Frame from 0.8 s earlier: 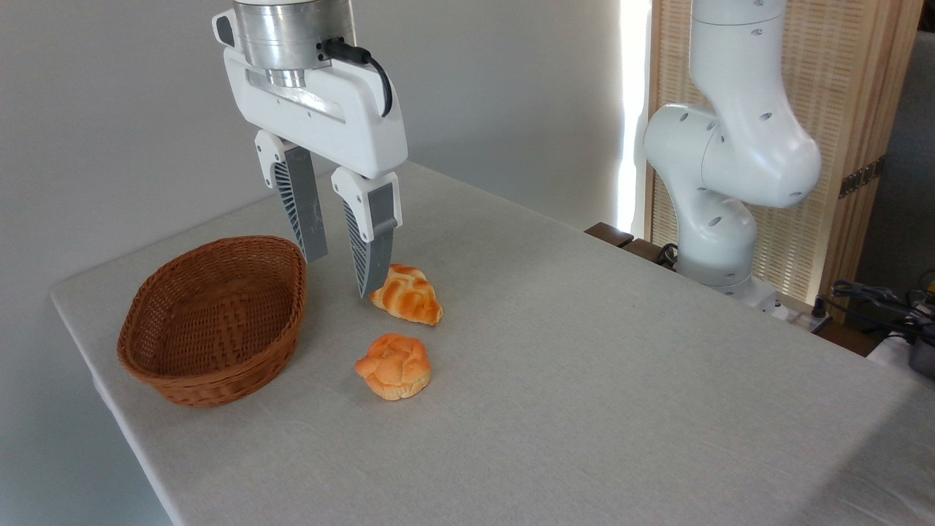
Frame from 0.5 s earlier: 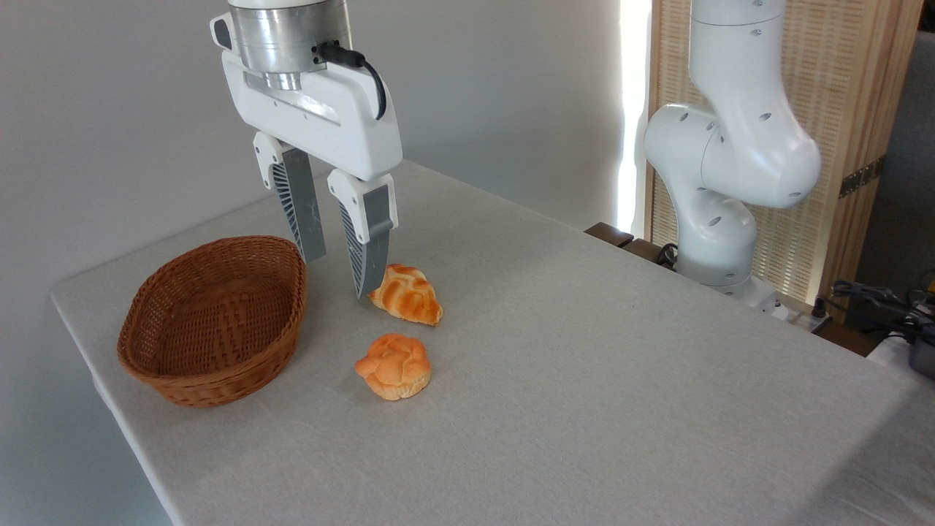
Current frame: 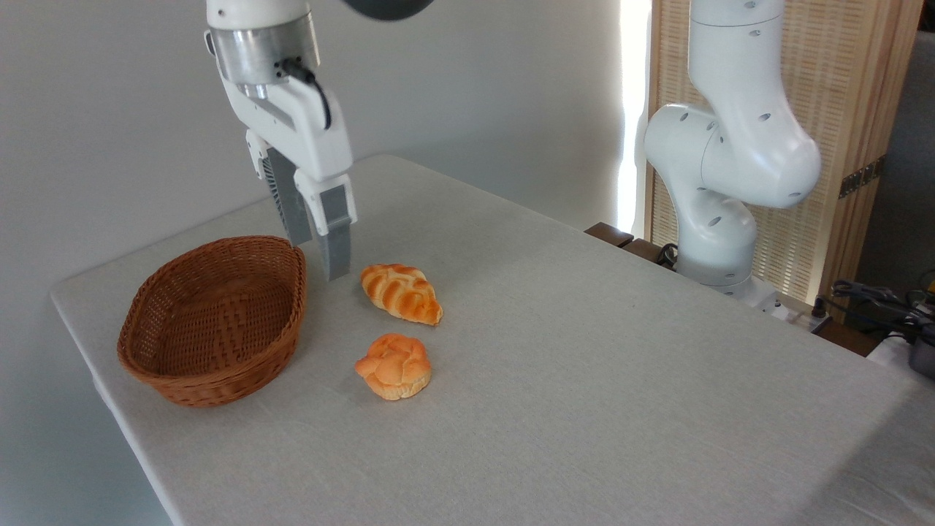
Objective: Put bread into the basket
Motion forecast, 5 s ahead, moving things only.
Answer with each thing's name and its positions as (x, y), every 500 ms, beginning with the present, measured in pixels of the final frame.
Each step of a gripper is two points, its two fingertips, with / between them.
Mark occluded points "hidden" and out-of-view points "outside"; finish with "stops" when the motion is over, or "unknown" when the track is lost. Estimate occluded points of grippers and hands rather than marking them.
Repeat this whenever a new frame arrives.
round orange bread roll: (394, 367) (394, 367) (394, 367) (395, 368) (388, 366) (295, 307) (223, 320) (195, 332) (191, 341) stops
white gripper with gray fingers: (299, 243)/(336, 278) (334, 281)/(367, 315) (368, 319)/(398, 353) (392, 345)/(414, 373) (390, 349)/(403, 363) (301, 289)/(313, 302) (231, 304)/(243, 318) (202, 316)/(214, 332) (197, 312)/(215, 343) (229, 294)/(258, 333) (287, 274)/(329, 311)

